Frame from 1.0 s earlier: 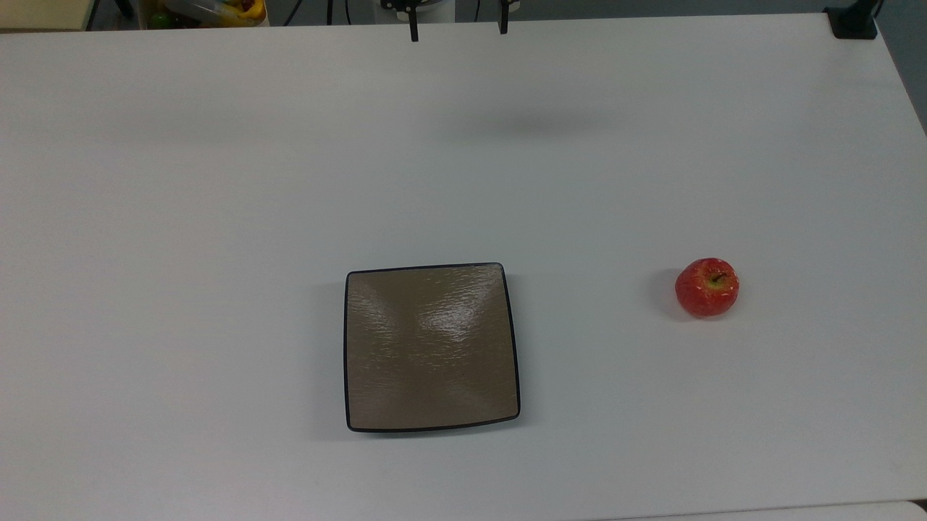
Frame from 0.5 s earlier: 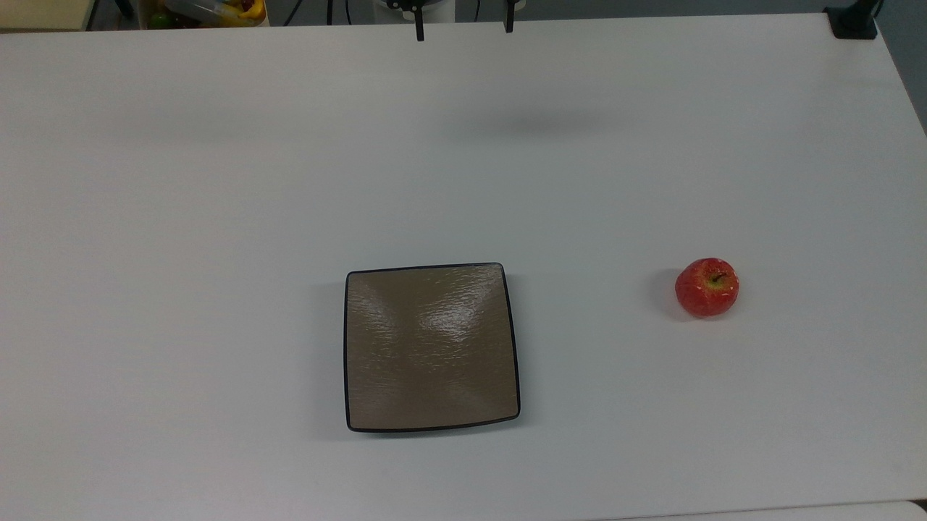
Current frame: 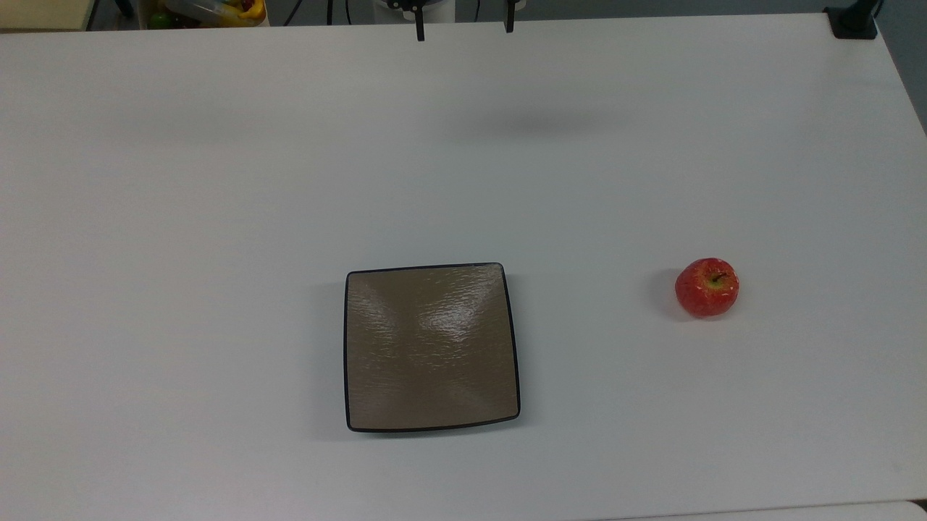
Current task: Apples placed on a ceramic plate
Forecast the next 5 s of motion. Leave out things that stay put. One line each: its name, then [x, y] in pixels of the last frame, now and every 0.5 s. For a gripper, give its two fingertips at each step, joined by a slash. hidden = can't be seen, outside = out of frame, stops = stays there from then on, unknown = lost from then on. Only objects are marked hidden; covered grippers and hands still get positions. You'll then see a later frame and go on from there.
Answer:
red apple: [707, 288] [707, 288] [707, 288] [707, 288] [707, 288] [707, 288] [707, 288] [707, 288] [708, 288] [710, 287] [728, 242]
gripper: [423, 37]/[504, 29] [448, 33]/[528, 21] [534, 20]/[622, 7] [646, 151]/[731, 137] [693, 237]/[767, 224] [703, 287]/[768, 270] [693, 301]/[752, 284] [687, 305]/[744, 287] [689, 307]/[733, 293] [691, 307]/[734, 294] [703, 261]/[758, 250]

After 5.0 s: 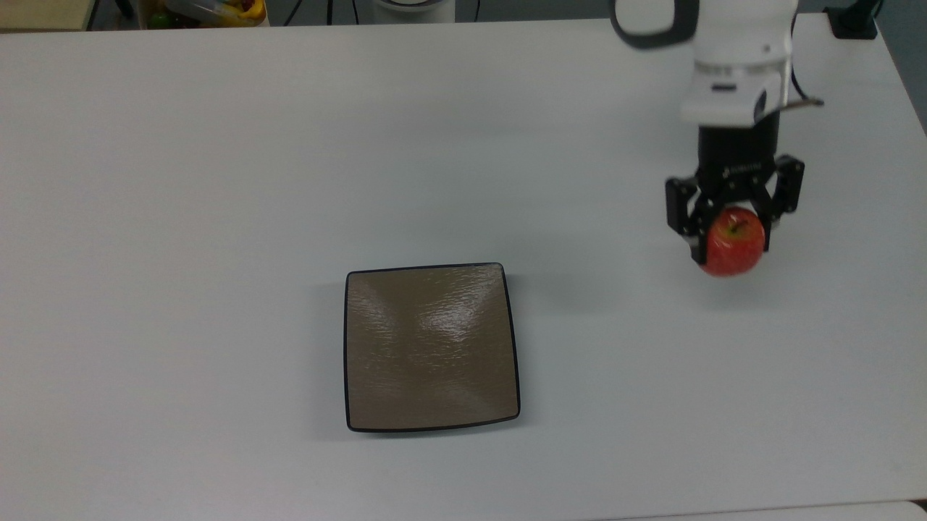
red apple: [729, 242] [651, 154] [544, 148] [447, 230] [421, 300] [431, 337] [438, 350] stops
gripper: [703, 261]/[758, 250] [621, 171]/[686, 166] [506, 162]/[570, 154] [408, 249]/[468, 239] [391, 323]/[447, 316] [403, 355]/[456, 347] [412, 369]/[465, 361] [412, 363]/[483, 351] [384, 219]/[469, 209] outside outside

